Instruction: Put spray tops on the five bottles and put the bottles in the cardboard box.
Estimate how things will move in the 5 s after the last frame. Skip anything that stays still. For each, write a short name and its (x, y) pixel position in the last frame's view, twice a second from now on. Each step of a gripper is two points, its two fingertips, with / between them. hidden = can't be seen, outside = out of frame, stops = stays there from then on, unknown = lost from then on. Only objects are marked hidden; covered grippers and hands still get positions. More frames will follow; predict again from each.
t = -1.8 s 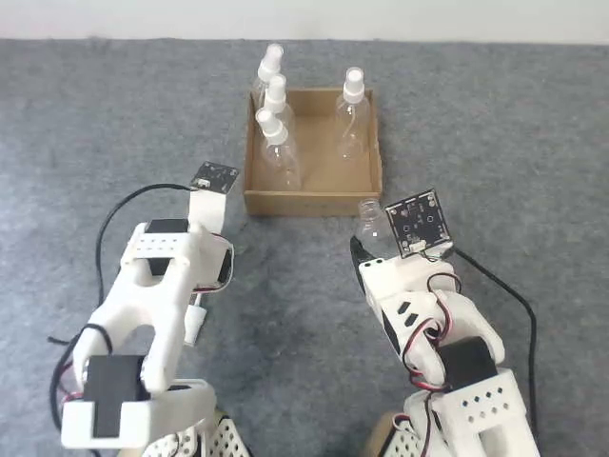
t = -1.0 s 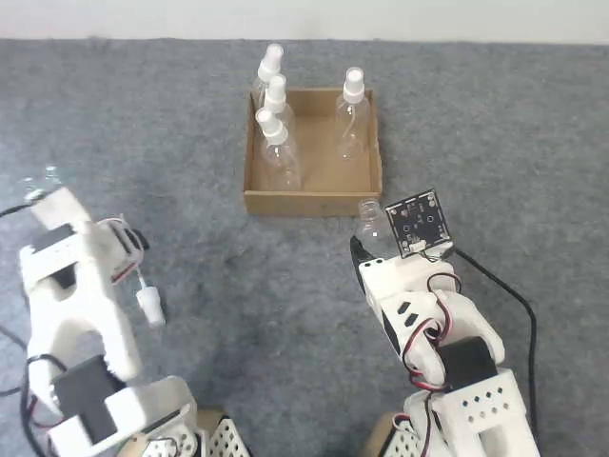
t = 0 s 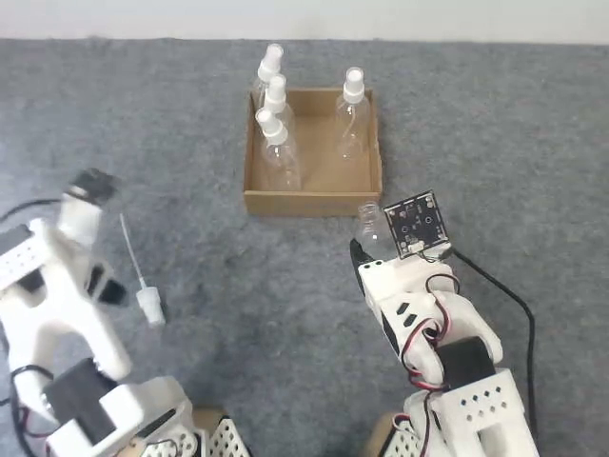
white spray top with tube: (144, 286) (154, 286) hidden (187, 265) (187, 264) (187, 264) (187, 263) (187, 262) (187, 261) (188, 256) (185, 264)
left gripper: (97, 282)/(127, 298) (129, 285)/(161, 312) (171, 270)/(205, 294) (172, 253)/(207, 279) (174, 245)/(200, 276) (185, 242)/(193, 279) (190, 246)/(195, 278) (194, 252)/(198, 275) (198, 257)/(202, 272) (196, 256)/(199, 274) (190, 264)/(194, 282)

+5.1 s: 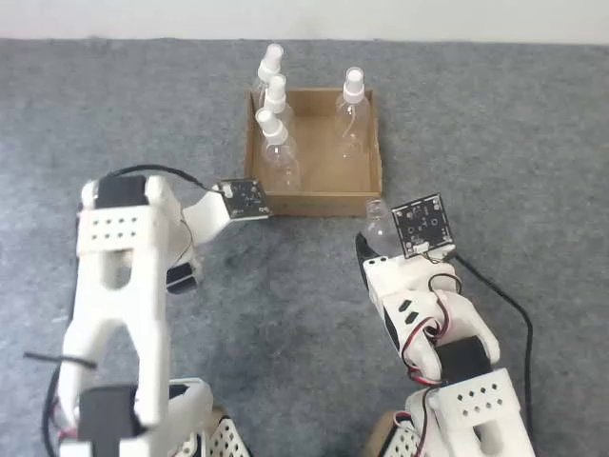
white spray top with tube: (185, 266) hidden hidden (193, 154) (189, 148) (186, 158) (187, 174) (214, 189) (226, 198) (241, 205) (253, 227)
clear plastic bottle: (383, 234) (382, 233) (382, 233) (374, 232) (353, 234) (324, 249) (304, 266) (303, 265) (301, 262) (291, 263) (292, 263)
left gripper: (188, 266)/(193, 284) (183, 234)/(195, 242) (201, 178)/(214, 177) (185, 139)/(209, 138) (167, 121)/(195, 113) (156, 138)/(186, 126) (152, 160)/(183, 146) (180, 170)/(211, 160) (195, 176)/(224, 169) (217, 181)/(246, 176) (233, 183)/(272, 187)
right gripper: (359, 232)/(402, 222) (359, 230)/(401, 221) (359, 230)/(401, 221) (350, 229)/(393, 218) (327, 234)/(369, 215) (297, 252)/(335, 227) (273, 269)/(307, 238) (272, 268)/(306, 236) (268, 264)/(303, 230) (256, 270)/(289, 233) (257, 272)/(289, 233)

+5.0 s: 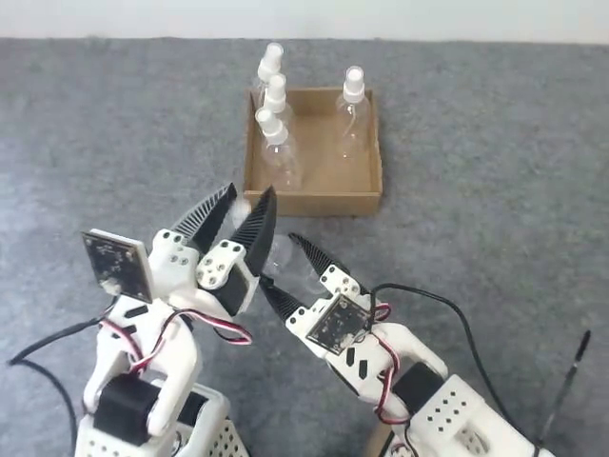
white spray top with tube: (253, 227) (259, 230) (264, 233) (268, 235) (269, 235) (271, 236) (270, 233) (276, 230) (291, 233) (296, 246) (296, 246)
clear plastic bottle: (292, 263) (295, 261) (297, 259) (299, 257) (299, 257) (300, 257) (299, 256) (296, 255) (293, 249) stops
left gripper: (233, 183)/(272, 187) (220, 186)/(259, 186) (206, 189)/(246, 186) (192, 189)/(234, 183) (186, 181)/(230, 176) (203, 185)/(247, 185) (186, 183)/(230, 179) (184, 187)/(226, 182) (231, 201)/(270, 204) (226, 200)/(267, 203) (174, 192)/(215, 185)
right gripper: (257, 272)/(289, 233) (259, 267)/(293, 230) (262, 262)/(296, 226) (264, 258)/(299, 224) (264, 258)/(299, 224) (264, 258)/(300, 225) (264, 257)/(300, 224) (265, 255)/(302, 223) (267, 253)/(305, 221) (266, 257)/(302, 223) (272, 256)/(308, 225)

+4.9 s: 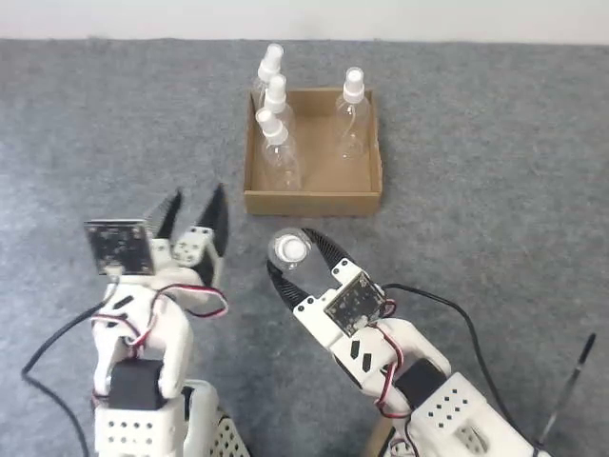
white spray top with tube: (291, 249) (313, 232) (327, 221) (349, 176) (347, 164) (345, 151) (344, 139) (349, 139) (354, 140) (358, 141) (361, 145)
clear plastic bottle: (289, 249) (312, 235) (327, 229) (343, 189) (342, 181) (342, 174) (342, 167) (346, 167) (351, 167) (355, 168) (357, 170)
left gripper: (180, 189)/(222, 183) (148, 206)/(187, 196) (153, 210)/(189, 201) (153, 210)/(191, 203) stops
right gripper: (267, 259)/(303, 228) (288, 244)/(327, 215) (302, 232)/(344, 207) (313, 188)/(370, 171) (316, 177)/(368, 163) (318, 167)/(365, 156) (321, 156)/(363, 148) (325, 156)/(367, 148) (330, 156)/(372, 148) (334, 157)/(376, 149) (336, 158)/(377, 151)

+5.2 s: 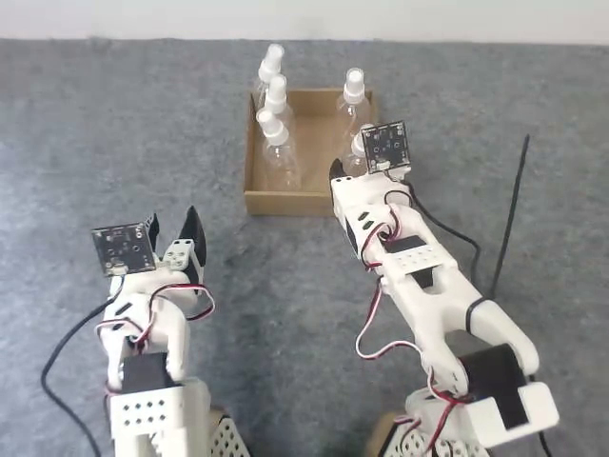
left gripper: (155, 212)/(192, 206) (155, 212)/(192, 206) (155, 212)/(192, 206) (155, 212)/(192, 206) (155, 212)/(187, 207) (155, 212)/(171, 210) (159, 214)/(163, 213) (169, 216)/(173, 216) (190, 216)/(194, 217) (202, 238)/(206, 238) (199, 261)/(204, 260)
right gripper: (337, 159)/(378, 152) (338, 167)/(380, 157) (343, 178)/(382, 169) (349, 189)/(384, 181) (357, 201)/(380, 197) (373, 214)/(385, 213) (388, 222)/(397, 222) (388, 234)/(397, 234) (398, 248)/(407, 249) (404, 284)/(413, 284) (403, 310)/(412, 310)

